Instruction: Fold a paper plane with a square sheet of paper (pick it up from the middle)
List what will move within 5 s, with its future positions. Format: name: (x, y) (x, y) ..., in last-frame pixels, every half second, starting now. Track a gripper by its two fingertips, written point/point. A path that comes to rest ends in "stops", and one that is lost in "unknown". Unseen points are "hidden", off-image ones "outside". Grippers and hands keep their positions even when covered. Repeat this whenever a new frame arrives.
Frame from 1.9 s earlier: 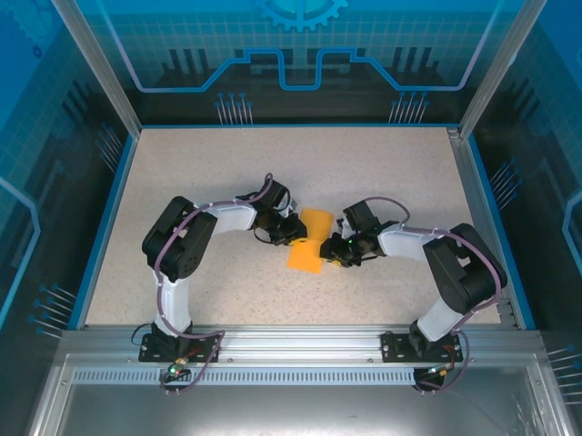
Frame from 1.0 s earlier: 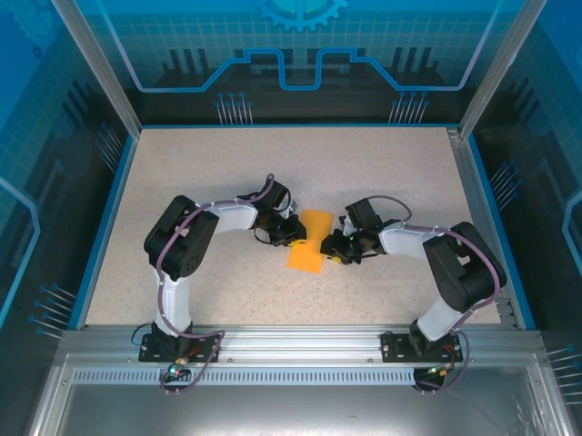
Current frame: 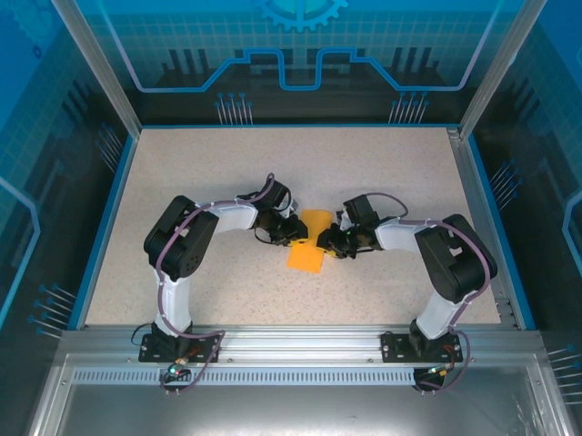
orange sheet of paper: (310, 241) (313, 229) (317, 217) (318, 211) (310, 225) (301, 239) stops
robot's left gripper: (302, 242)/(307, 240) (302, 241)/(306, 239) (290, 226)/(297, 223) (255, 217)/(265, 211) (210, 229)/(225, 218) (195, 236)/(210, 223) (253, 228)/(264, 220) (286, 228)/(295, 223) stops
robot's right gripper: (318, 246)/(323, 250) (316, 246)/(321, 249) (314, 245)/(316, 246) (330, 207)/(331, 207) (336, 223)/(338, 222) (276, 256)/(290, 251) (297, 253)/(300, 254) (300, 260)/(303, 261) (301, 258)/(305, 260) (315, 254)/(324, 259) (317, 258)/(327, 262)

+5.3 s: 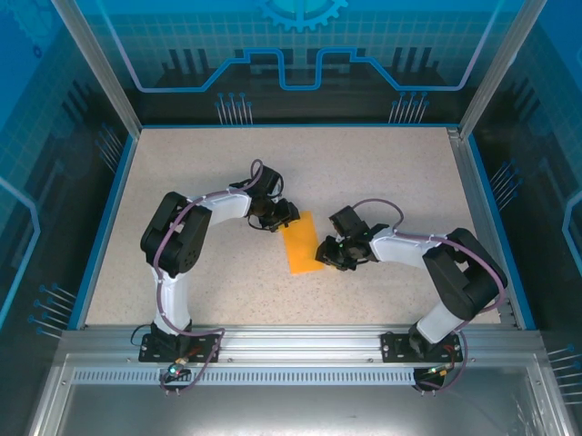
robot's right gripper: (318, 259)/(326, 263) (315, 261)/(326, 264) (313, 263)/(322, 266) (306, 259)/(316, 263) (312, 246)/(324, 250) (310, 250)/(321, 252) (301, 256)/(313, 259) (305, 257)/(318, 260) (306, 265)/(318, 269) (304, 264)/(314, 267) (297, 245)/(310, 249)

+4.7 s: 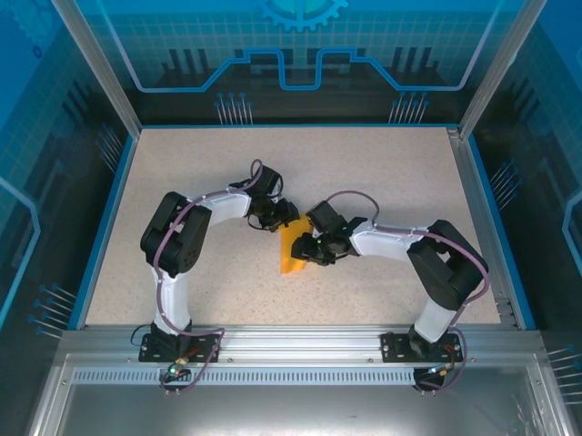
robot's left gripper: (287, 227)/(296, 221) (287, 227)/(296, 222) (288, 227)/(298, 222) (288, 218)/(301, 213) (283, 228)/(296, 225) (291, 238)/(303, 244) (305, 269)/(313, 285) (302, 265)/(310, 282) (304, 261)/(310, 272) (306, 265)/(308, 267) (303, 259)/(303, 259)
robot's right gripper: (295, 256)/(307, 259) (297, 242)/(308, 246) (303, 241)/(306, 242) (309, 246)/(309, 246) (310, 243)/(311, 244) (306, 242)/(310, 244) (303, 239)/(306, 241) (304, 240)/(307, 242) (305, 239)/(309, 241) (306, 239)/(309, 241) (310, 239)/(316, 243)

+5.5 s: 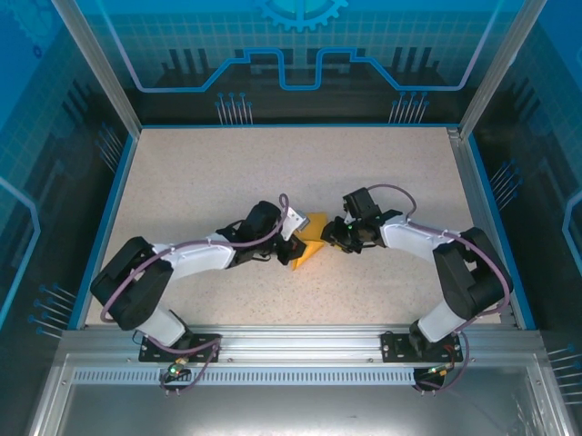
robot's right gripper: (324, 239)/(332, 244) (329, 241)/(338, 245) (317, 222)/(319, 223) (310, 225)/(313, 226) (303, 227)/(306, 227) (312, 217)/(317, 217) (318, 230)/(321, 231) stops

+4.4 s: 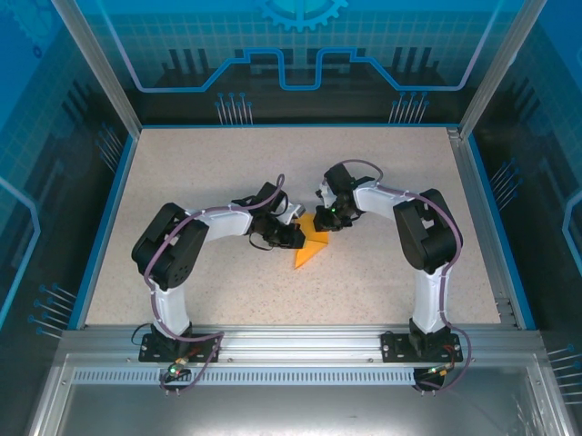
robot's right gripper: (318, 230)/(321, 230) (318, 230)/(321, 230) (318, 230)/(321, 230) (318, 230)/(321, 230) (318, 230)/(321, 231) (321, 226)/(327, 227) (307, 263)/(308, 263) (292, 266)/(293, 266) (293, 268)/(294, 269) (297, 261)/(299, 261) (301, 260)/(303, 261)

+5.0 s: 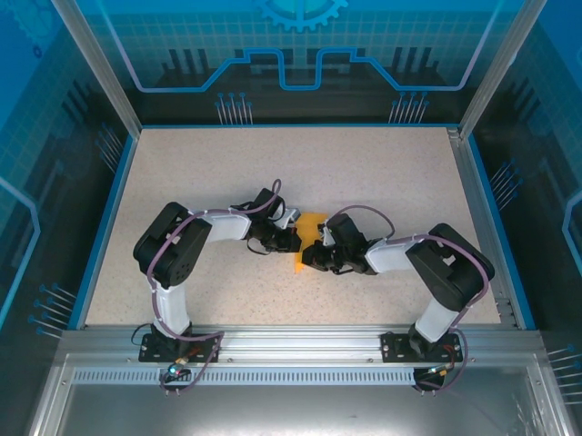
robot's left gripper: (300, 251)/(300, 251) (300, 251)/(300, 251) (300, 251)/(300, 251) (300, 251)/(300, 251) (300, 251)/(300, 251) (300, 251)/(300, 251) (300, 250)/(301, 250) (300, 250)/(301, 250) (300, 248)/(302, 248) (294, 238)/(300, 238) (305, 252)/(307, 252)
robot's right gripper: (301, 260)/(303, 261) (303, 261)/(304, 261) (307, 248)/(309, 249) (312, 252)/(314, 253) (320, 245)/(322, 246) (323, 240)/(325, 241) (323, 240)/(325, 241) (317, 232)/(320, 233) (312, 242)/(314, 243) stops

